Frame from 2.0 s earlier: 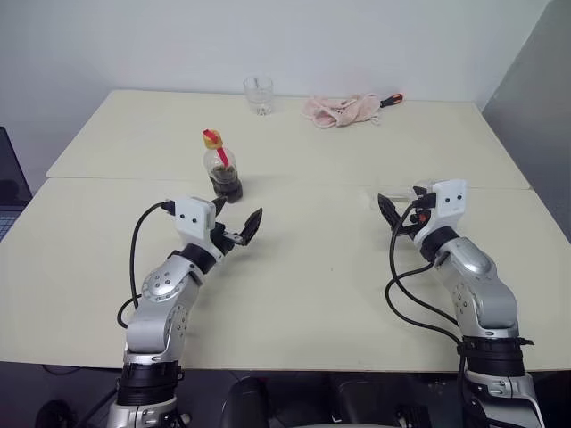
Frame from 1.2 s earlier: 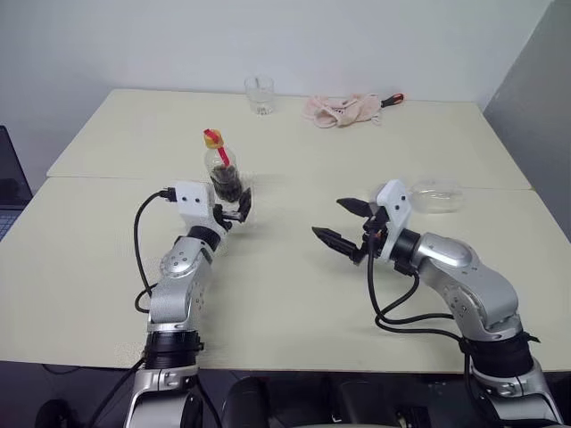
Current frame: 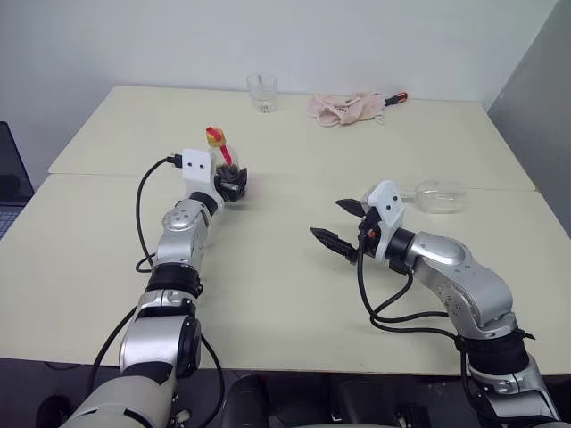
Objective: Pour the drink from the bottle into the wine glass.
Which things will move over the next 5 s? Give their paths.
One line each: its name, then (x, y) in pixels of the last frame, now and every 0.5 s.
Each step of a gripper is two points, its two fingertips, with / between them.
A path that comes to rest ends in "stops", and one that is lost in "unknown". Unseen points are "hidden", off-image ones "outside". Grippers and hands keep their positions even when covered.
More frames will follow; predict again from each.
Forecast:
plastic cola bottle with red tape: (225, 167) (237, 165) (269, 188) (321, 209) (331, 210) (329, 209) (331, 209) (346, 210) (350, 214) stops
yellow bottle cap: (215, 136) (229, 136) (267, 159) (325, 180) (338, 180) (334, 179) (335, 179) (355, 180) (363, 185) stops
left gripper: (212, 164)/(246, 168) (225, 161)/(256, 164) (259, 181)/(285, 190) (320, 200)/(339, 216) (331, 201)/(349, 217) (332, 200)/(347, 217) (339, 203)/(349, 221) (355, 209)/(363, 228) (361, 211)/(369, 229) stops
right gripper: (310, 228)/(335, 202) (311, 227)/(337, 202) (311, 180)/(345, 155) (319, 178)/(354, 161) (319, 183)/(354, 170) (336, 170)/(370, 159) (354, 158)/(392, 149) (347, 171)/(390, 166) (351, 176)/(396, 175) (349, 178)/(394, 175) (343, 184)/(383, 178)

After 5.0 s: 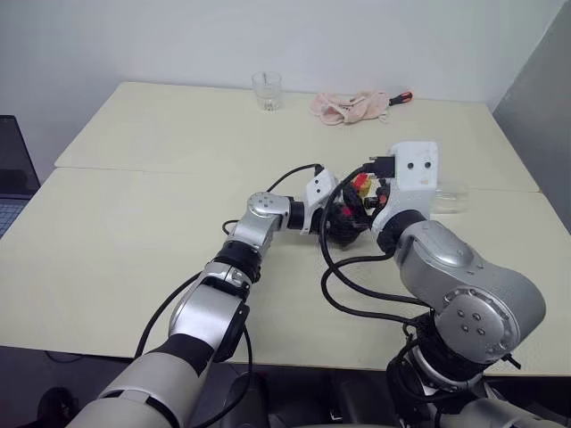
right gripper: (343, 184)/(383, 178) (349, 181)/(374, 177) (353, 182)/(372, 169) (349, 196)/(362, 179) (350, 186)/(375, 176) (351, 176)/(388, 174) (351, 172)/(393, 175) (345, 177)/(378, 179) (344, 179)/(362, 173) (349, 182)/(355, 163) (365, 159)/(381, 125)

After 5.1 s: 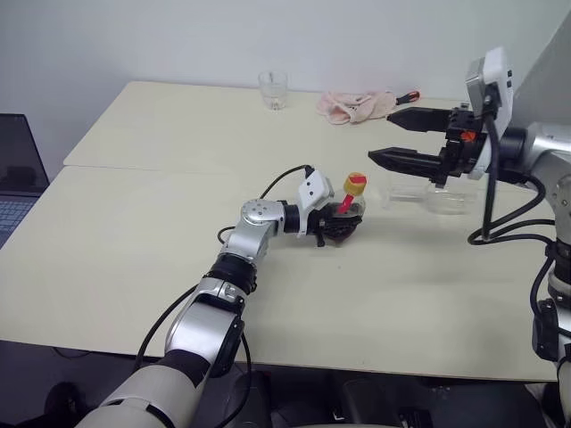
plastic cola bottle with red tape: (345, 210) (341, 212) (344, 210) (344, 210) (345, 210) (344, 209) (337, 206) (342, 217) (344, 222) (343, 221) (337, 216)
left gripper: (356, 203)/(363, 219) (352, 204)/(359, 220) (355, 202)/(362, 218) (355, 201)/(362, 216) (355, 201)/(362, 216) (354, 201)/(361, 217) (349, 199)/(356, 216) (356, 212)/(362, 229) (360, 217)/(366, 235) (358, 216)/(364, 234) (351, 211)/(357, 228)
right gripper: (368, 154)/(386, 118) (335, 172)/(376, 151) (335, 171)/(378, 162) (332, 169)/(373, 162) (337, 160)/(377, 157) (350, 173)/(388, 169) (380, 189)/(412, 173) (338, 188)/(365, 159) (310, 189)/(334, 158) (332, 177)/(352, 152) (376, 163)/(395, 140)

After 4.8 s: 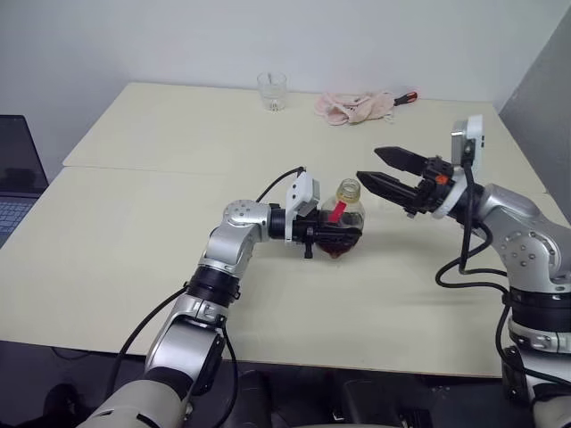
plastic cola bottle with red tape: (342, 220) (329, 211) (242, 182) (188, 176) (177, 178) stops
yellow bottle cap: hidden hidden (501, 158) (477, 188) (516, 230) (560, 241) (558, 231) stops
clear wine glass: (426, 197) (426, 197) (426, 197) (426, 197) (426, 197) (426, 197) (426, 197) (426, 197) (425, 197) (393, 128) (319, 163)
left gripper: (357, 215)/(362, 233) (341, 204)/(348, 222) (236, 177)/(260, 183) (176, 173)/(204, 174) (164, 193)/(203, 195) (174, 217)/(209, 217) (276, 213)/(300, 236) (294, 219)/(311, 251) (283, 211)/(301, 243) (279, 220)/(295, 251) (258, 218)/(277, 245)
right gripper: (356, 173)/(374, 150) (407, 147)/(427, 125) (355, 178)/(382, 153) (304, 197)/(333, 171) (297, 203)/(327, 178) (333, 199)/(361, 185) (376, 190)/(393, 198) (391, 179)/(399, 206) (396, 184)/(399, 196) (366, 150)/(382, 152) (310, 179)/(322, 180)

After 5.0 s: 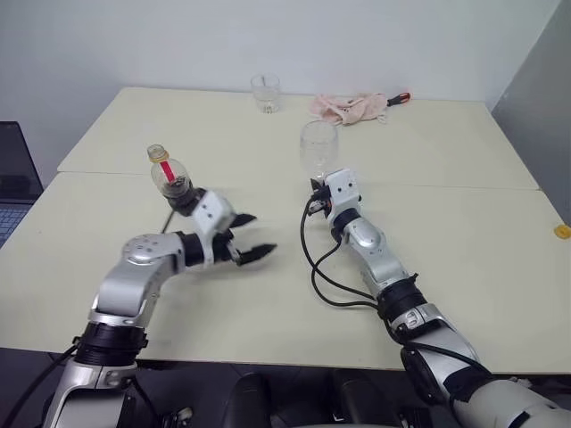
plastic cola bottle with red tape: (174, 181) (174, 181) (174, 181) (174, 181) (174, 181) (174, 181) (181, 177) (194, 176) (235, 103) (291, 107) (288, 109)
clear wine glass: (319, 163) (310, 178) (319, 180) (326, 181) (326, 181) (326, 181) (329, 181) (329, 181) (337, 182) (329, 182) (329, 182)
left gripper: (258, 218)/(277, 245) (229, 179)/(255, 210) (203, 197)/(234, 219) (163, 216)/(199, 227) (134, 202)/(172, 208) (161, 185)/(193, 202) (172, 175)/(206, 186) (183, 170)/(212, 176) (226, 96)/(252, 109) (282, 89)/(295, 119) (284, 91)/(292, 122)
right gripper: (310, 179)/(322, 180) (303, 193)/(318, 193) (321, 210)/(341, 197) (360, 222)/(382, 195) (332, 185)/(345, 137) (321, 208)/(330, 158) (323, 204)/(335, 154) (337, 196)/(352, 145) (368, 212)/(400, 180) (360, 212)/(397, 185) (367, 215)/(404, 187)

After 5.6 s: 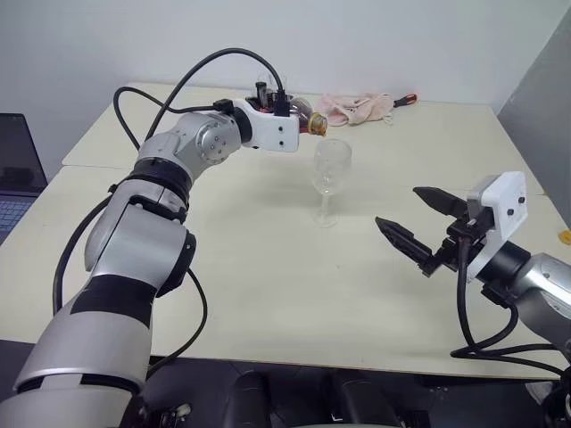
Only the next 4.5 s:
plastic cola bottle with red tape: (285, 111) (287, 108) (287, 109) (286, 107) (286, 103) (288, 93) (235, 128) (187, 164) (175, 179) (156, 186)
left gripper: (286, 93)/(287, 124) (289, 90)/(289, 121) (290, 91)/(287, 122) (290, 89)/(284, 120) (291, 85)/(283, 116) (281, 78)/(287, 109) (222, 129)/(251, 134) (173, 166)/(203, 166) (162, 177)/(202, 180) (140, 177)/(178, 183)
right gripper: (375, 218)/(413, 189) (380, 215)/(419, 187) (383, 212)/(423, 184) (382, 210)/(422, 181) (380, 209)/(420, 179) (377, 205)/(417, 174) (343, 171)/(378, 127) (295, 198)/(322, 157) (299, 201)/(323, 159) (310, 195)/(330, 154)

